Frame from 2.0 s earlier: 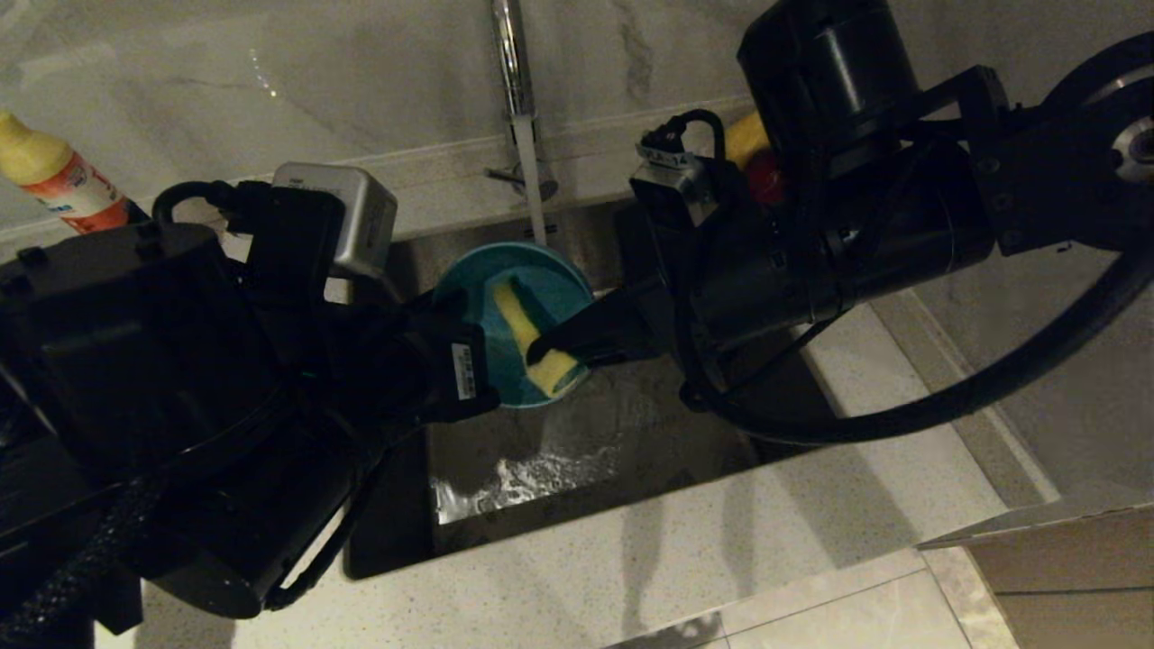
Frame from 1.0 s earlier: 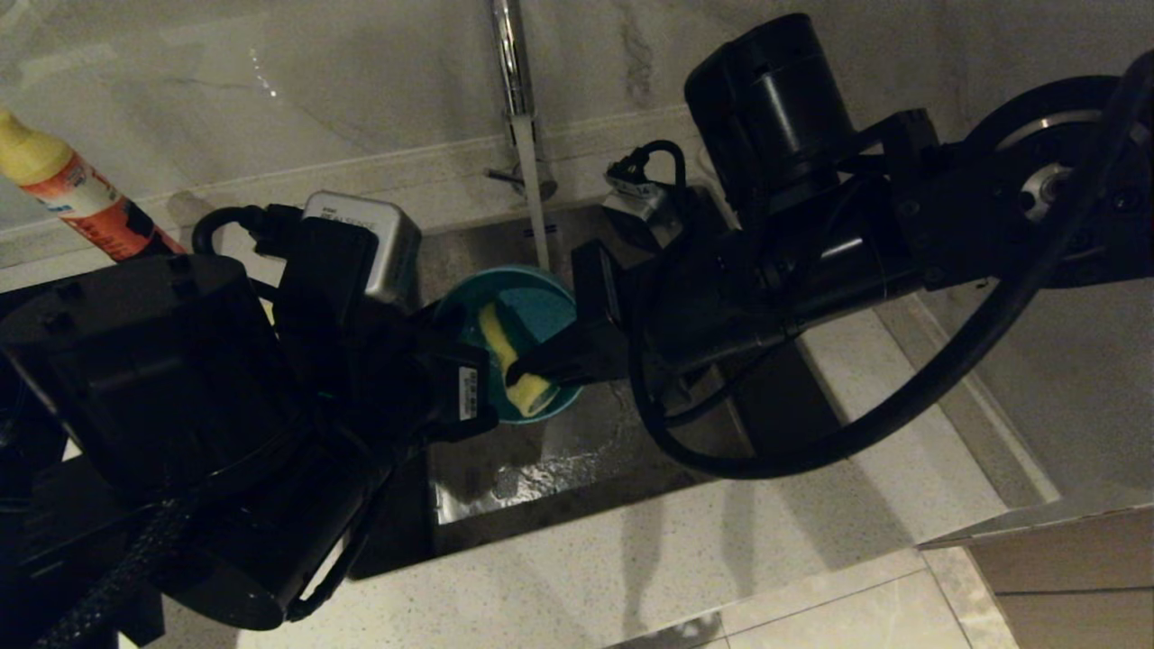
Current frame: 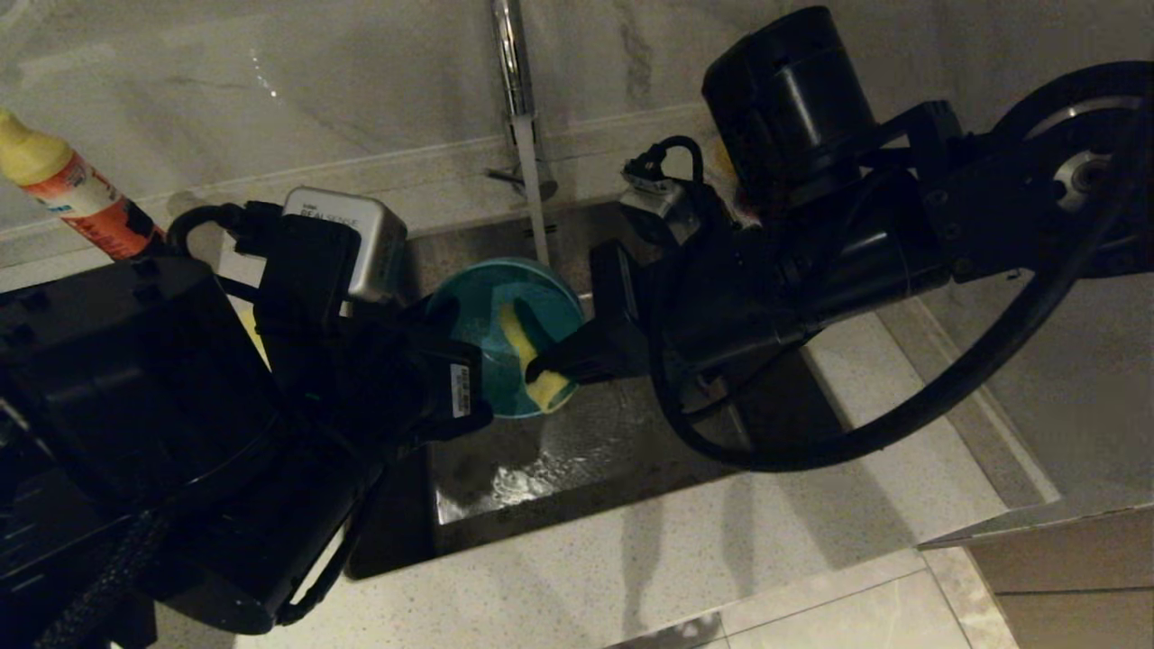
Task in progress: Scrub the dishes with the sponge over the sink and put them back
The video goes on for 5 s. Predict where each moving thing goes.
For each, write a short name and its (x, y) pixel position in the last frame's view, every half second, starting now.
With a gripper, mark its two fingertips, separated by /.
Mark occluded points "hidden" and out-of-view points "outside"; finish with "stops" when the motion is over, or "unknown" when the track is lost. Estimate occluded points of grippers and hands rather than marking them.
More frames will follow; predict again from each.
teal bowl: (505, 337) (497, 342) (496, 339) (495, 334) (499, 345) (500, 354) (491, 342) (484, 333) (480, 342) (473, 339) (470, 327)
yellow and green sponge: (537, 355) (496, 376) (513, 360) (521, 372) (505, 368) (510, 351) (523, 355) (506, 370) (478, 374) (508, 363) (518, 355)
robot's left gripper: (444, 303)/(447, 304) (438, 303)/(441, 304) (435, 309)/(438, 310) (435, 298)/(437, 299) (439, 306)/(442, 307) (442, 321)/(445, 322) (428, 311)/(431, 312) (420, 290)/(422, 291) (419, 312)/(422, 313) (412, 308)/(415, 309) (406, 294)/(409, 295)
robot's right gripper: (513, 395)/(516, 396) (455, 432)/(458, 433) (503, 378)/(505, 379) (501, 416)/(503, 417) (471, 416)/(473, 417) (483, 379)/(485, 380) (508, 395)/(511, 396) (479, 431)/(482, 432) (450, 415)/(452, 416) (484, 405)/(487, 406) (485, 420)/(488, 421)

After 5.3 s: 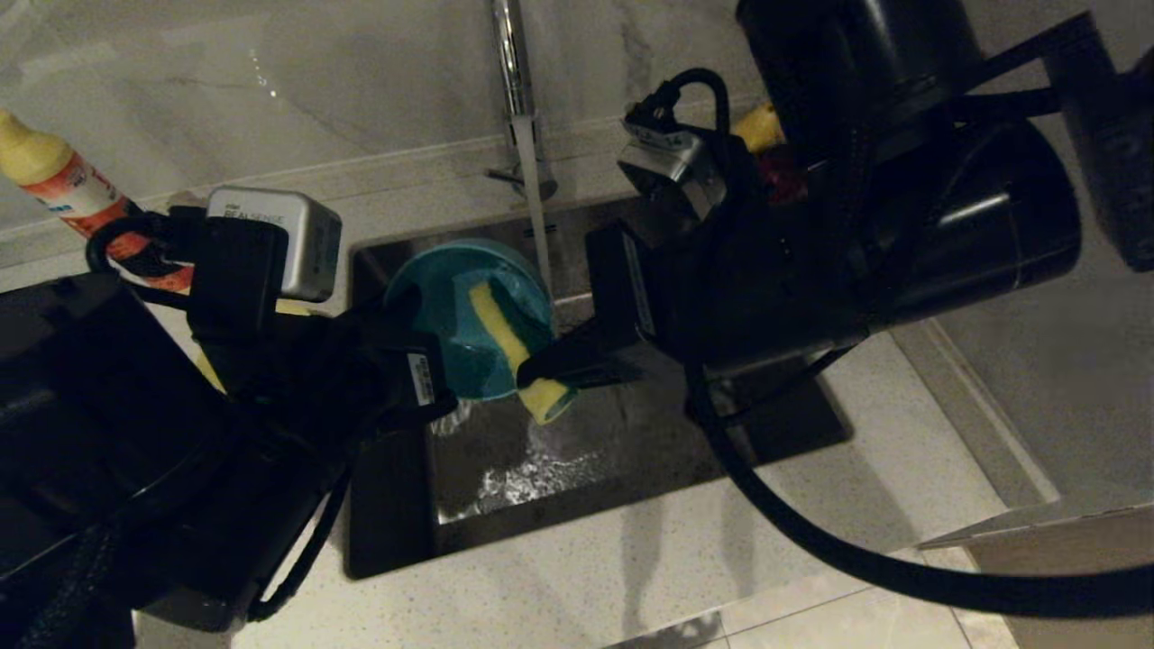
teal bowl: (469, 319) (479, 310) (489, 302) (500, 298) (514, 304) (524, 311) (522, 326) (521, 340) (529, 337) (537, 337) (527, 333)
yellow and green sponge: (523, 350) (625, 349) (727, 348) (800, 355) (815, 376) (828, 393) (829, 393) (831, 394) (837, 403) stops
robot's left gripper: (405, 292)/(408, 293) (398, 294)/(401, 295) (406, 303)/(409, 303) (460, 293)/(462, 292) (477, 304)/(479, 304) (482, 323)/(484, 322) (477, 339)/(479, 339) (472, 352)/(474, 352) (486, 348)/(488, 347) stops
robot's right gripper: (503, 402)/(506, 402) (585, 407)/(588, 407) (741, 368)/(742, 369) (797, 418)/(798, 419) (817, 442)/(818, 443) (824, 451)/(825, 451) (825, 453)/(826, 454) (826, 449)/(828, 450) (832, 466)/(833, 466) (833, 466)/(834, 466) (841, 462)/(842, 463)

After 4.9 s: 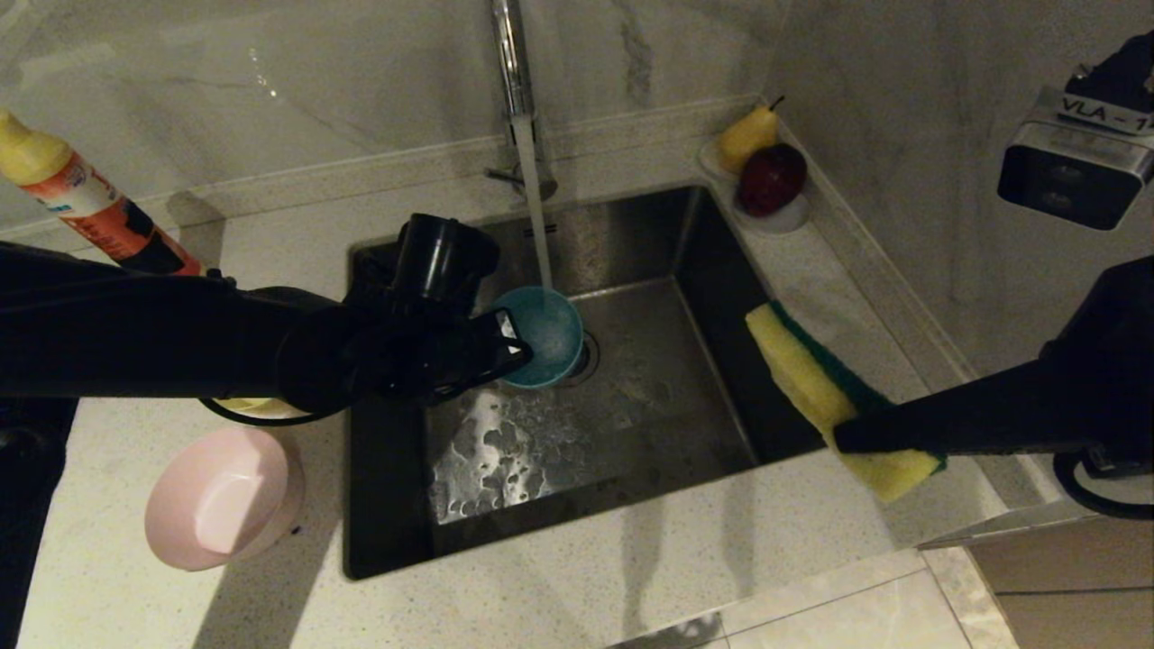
teal bowl: (534, 337) (507, 324) (452, 251) (397, 189) (380, 161) (363, 134) (336, 92) (306, 42) (332, 124) (352, 204) (164, 242)
yellow and green sponge: (844, 402) (840, 422) (819, 416) (809, 422) (795, 423) (782, 423) (776, 425) (774, 427) (781, 424) (818, 427) (849, 429)
robot's left gripper: (488, 349)/(489, 349) (462, 341)/(464, 341) (403, 260)/(404, 259) (339, 189)/(341, 188) (308, 143)/(311, 143) (300, 126)/(303, 126) (271, 75)/(275, 75) (226, 19)/(229, 19) (253, 99)/(256, 99) (305, 217)/(307, 217) (116, 270)/(118, 269)
robot's right gripper: (840, 463)/(841, 463) (838, 482)/(839, 482) (816, 475)/(817, 475) (802, 478)/(804, 478) (785, 478)/(787, 478) (772, 479)/(774, 480) (771, 476)/(773, 476) (769, 482)/(770, 482) (774, 479)/(775, 479) (813, 485)/(814, 485) (847, 481)/(848, 481)

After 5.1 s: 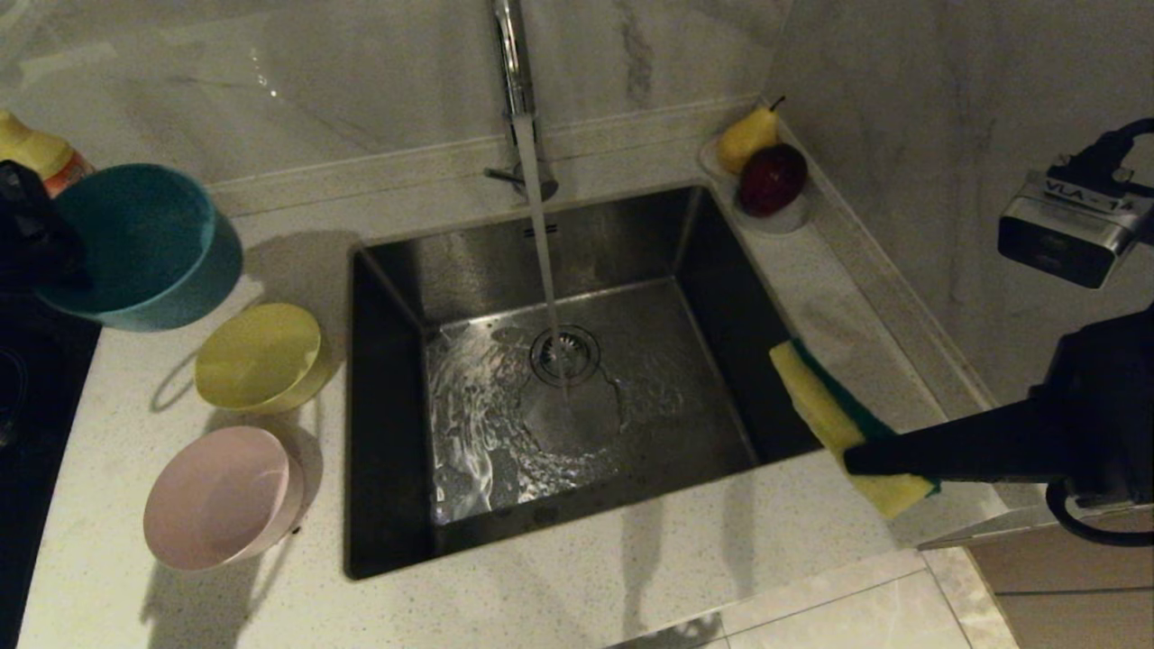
teal bowl: (137, 247) (88, 281) (39, 315) (0, 346) (0, 361) stops
yellow and green sponge: (853, 429) (855, 438) (857, 447) (859, 455) (862, 456) (869, 458) (875, 458) (874, 462) stops
robot's left gripper: (76, 283)/(79, 281) outside outside outside outside outside outside outside outside outside (76, 392)/(117, 374)
robot's right gripper: (849, 481)/(850, 482) (871, 485)/(872, 485) (863, 500)/(864, 500) (856, 507)/(857, 507) (859, 507)/(860, 507) (867, 510)/(868, 511) (873, 511)/(874, 511) (871, 515)/(872, 515) stops

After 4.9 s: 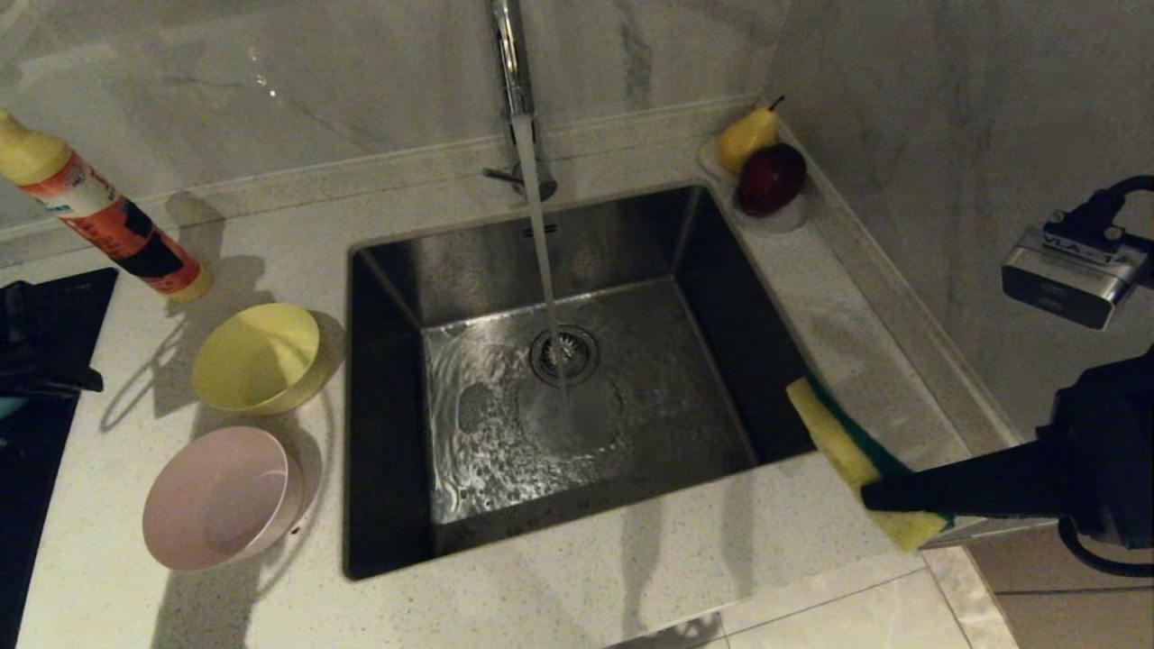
yellow bowl: (260, 359) (260, 359) (260, 359) (260, 359) (253, 360) (229, 367) (202, 374) (195, 375) (195, 375) (186, 377) (159, 368)
robot's left gripper: (72, 391)/(91, 382) (82, 408)/(160, 373) (97, 426)/(196, 385) (108, 421)/(211, 377) (109, 428)/(215, 384) (97, 432)/(206, 392) (58, 438)/(172, 393) (80, 454)/(185, 398) (83, 447)/(181, 385) (107, 432)/(155, 401) (112, 405)/(114, 404)

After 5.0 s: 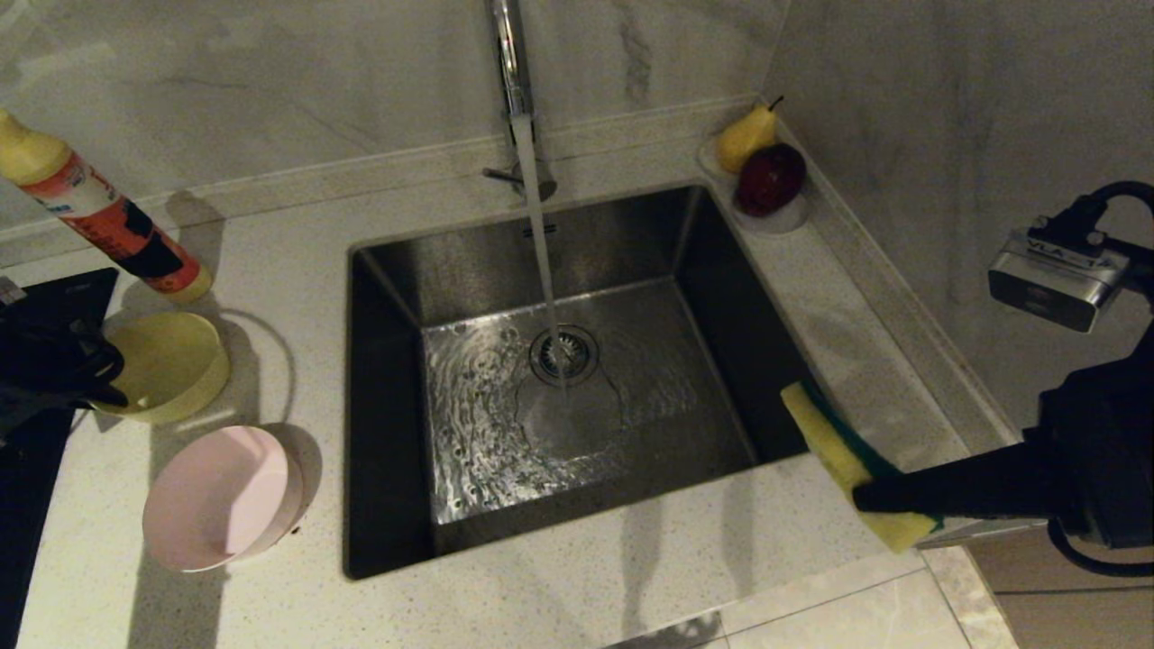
yellow and green sponge: (860, 465) (863, 472) (865, 475) (866, 478) (871, 483) (884, 492) (887, 492) (887, 492) (884, 492) (880, 494) (874, 498)
yellow bowl: (159, 368) (101, 314) (216, 282) (343, 253) (457, 244) (521, 288) (528, 301) (525, 301) (474, 279) (417, 217) (378, 167)
robot's left gripper: (112, 405)/(114, 404) (56, 356)/(57, 355) (50, 234)/(52, 233) (265, 235)/(267, 234) (423, 272)/(425, 271) (473, 315)/(474, 314) (480, 325)/(481, 324) (479, 327)/(480, 327) (422, 303)/(423, 302) (338, 225)/(339, 225) (316, 177)/(318, 177)
robot's right gripper: (856, 518)/(858, 518) (863, 524)/(864, 524) (866, 527)/(867, 527) (864, 532)/(865, 532) (870, 536)/(871, 536) (885, 546)/(886, 546) (887, 547)/(888, 546) (887, 547)/(888, 547) (883, 545)/(884, 545) (888, 550)/(888, 550) (873, 551)/(874, 551)

